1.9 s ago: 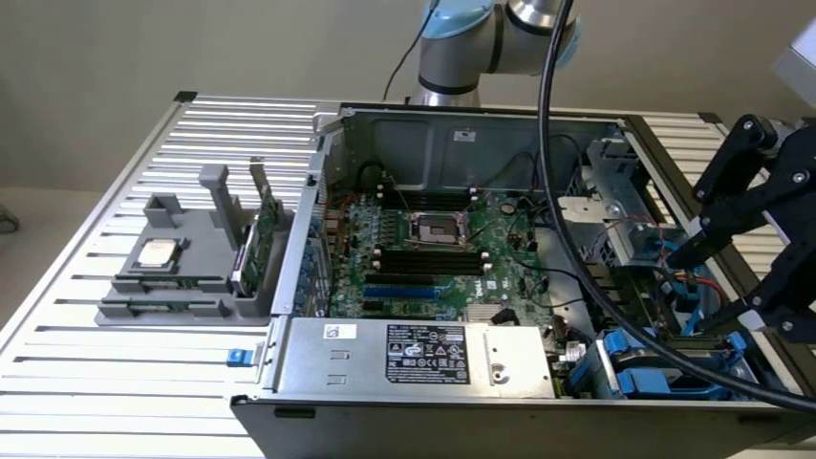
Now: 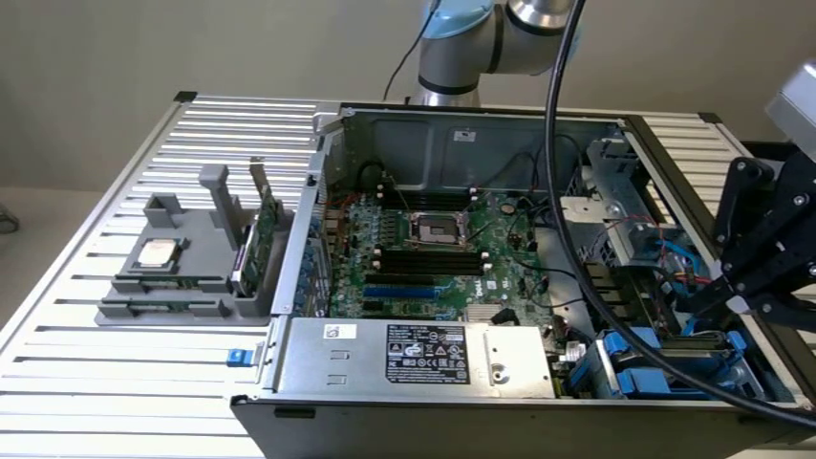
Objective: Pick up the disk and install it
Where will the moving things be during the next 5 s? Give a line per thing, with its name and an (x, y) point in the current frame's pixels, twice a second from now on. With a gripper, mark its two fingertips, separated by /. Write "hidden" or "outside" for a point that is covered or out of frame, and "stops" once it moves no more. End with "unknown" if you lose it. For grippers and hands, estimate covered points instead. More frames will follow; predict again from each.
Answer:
gripper: (703, 310)/(705, 313) (705, 314)/(707, 318) (702, 320)/(704, 323) (700, 325)/(702, 328) (697, 328)/(699, 332) (691, 332)/(693, 336) (686, 334)/(688, 338) (684, 333)/(686, 337) (683, 334)/(685, 337) (679, 337)/(681, 340) (674, 340)/(676, 343)

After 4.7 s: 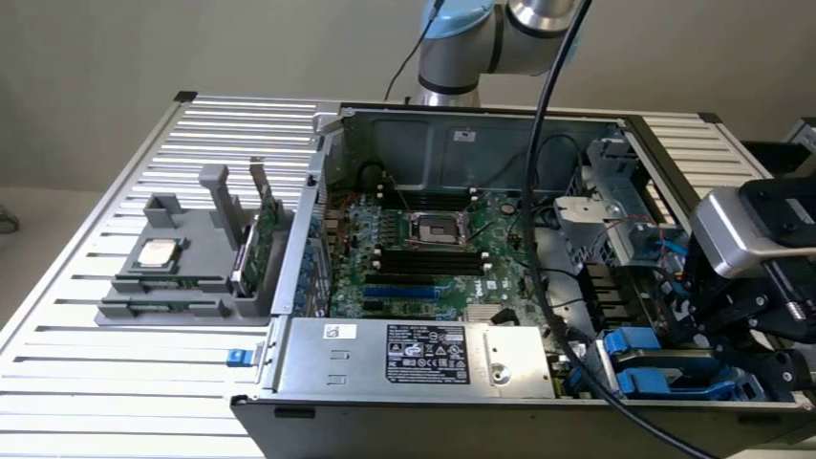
gripper: (677, 338)/(679, 342) (672, 341)/(674, 345) (671, 343)/(672, 346) (668, 346)/(669, 349) (669, 342)/(671, 345) (683, 330)/(684, 334) (698, 316)/(700, 320) (715, 300)/(717, 304) (733, 284)/(735, 288) stops

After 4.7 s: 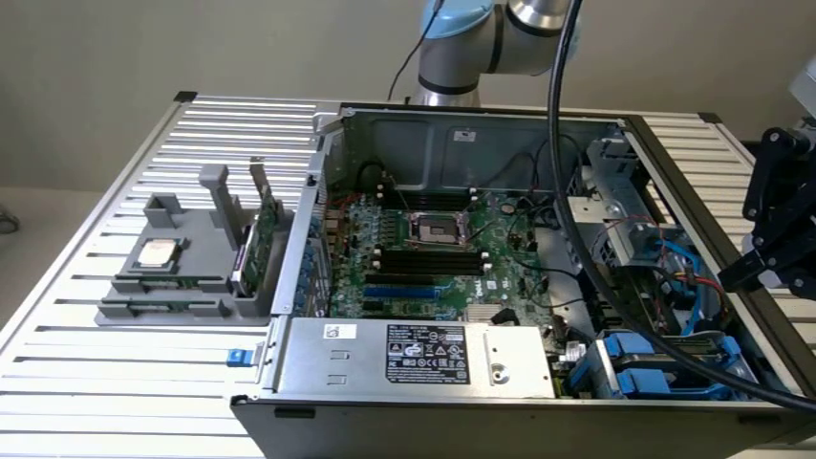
gripper: (733, 283)/(735, 286) (733, 283)/(735, 286) (733, 282)/(736, 287) (728, 274)/(741, 296) (722, 263)/(748, 308) (714, 269)/(741, 314) (705, 274)/(736, 318) (698, 279)/(731, 323) (701, 283)/(735, 326) stops

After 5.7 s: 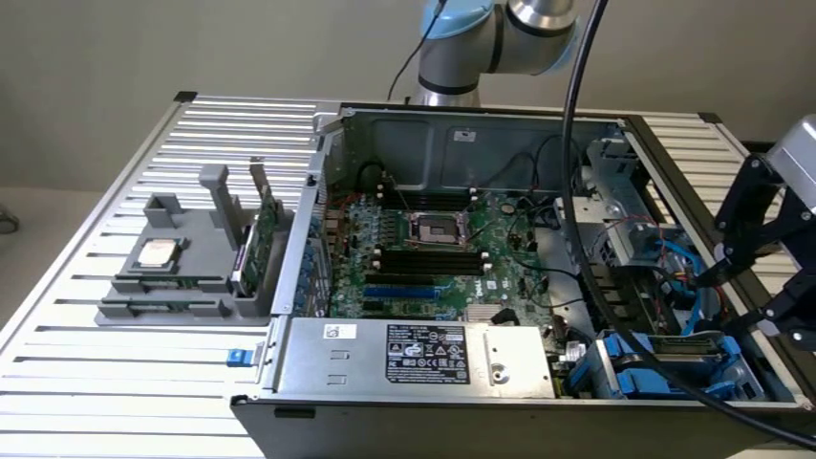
gripper: (709, 286)/(735, 329) (712, 286)/(734, 330) (715, 287)/(733, 331) (719, 288)/(732, 331) (722, 290)/(732, 332) (727, 291)/(732, 332) (731, 293)/(731, 333) (735, 296)/(732, 334) (740, 298)/(732, 334) (745, 301)/(732, 335) (750, 303)/(733, 335)

